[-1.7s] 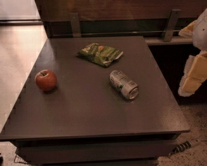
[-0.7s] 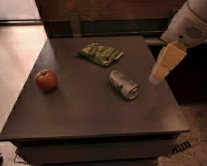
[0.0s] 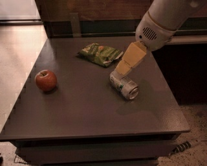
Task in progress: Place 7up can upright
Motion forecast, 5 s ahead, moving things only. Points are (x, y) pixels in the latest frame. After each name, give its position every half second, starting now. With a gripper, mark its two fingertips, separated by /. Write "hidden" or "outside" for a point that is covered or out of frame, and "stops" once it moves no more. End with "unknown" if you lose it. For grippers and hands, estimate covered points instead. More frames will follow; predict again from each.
robot gripper with yellow fingers: (117, 76)/(147, 45) (112, 74)/(146, 48) (111, 72)/(146, 48) (113, 70)/(147, 48) (115, 74)/(150, 53) (114, 78)/(149, 59) (111, 83)/(147, 65) (107, 88)/(142, 70) (105, 90)/(138, 74) (108, 91)/(134, 77) (114, 90)/(129, 80)

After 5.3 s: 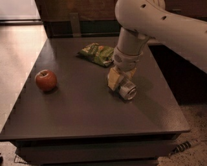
silver 7up can: (122, 86) (121, 85) (126, 80) (132, 65) (135, 54) (136, 55) (136, 55) (133, 60) (126, 64) (119, 67) (118, 72)
robot gripper with yellow fingers: (114, 89)/(128, 80) (114, 89)/(128, 80) (117, 85)/(133, 75) (121, 69)/(137, 59) (125, 57)/(137, 46) (127, 59)/(137, 46) (130, 60)/(136, 45) (128, 67)/(133, 50) (121, 70)/(126, 54) (115, 73)/(119, 58) (114, 77)/(118, 64)

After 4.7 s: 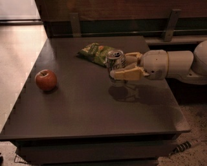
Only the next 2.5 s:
silver 7up can: (117, 68) (119, 74) (120, 79) stops
robot gripper with yellow fingers: (113, 74)/(117, 59) (114, 79)/(119, 66) (116, 84)/(120, 73) stops

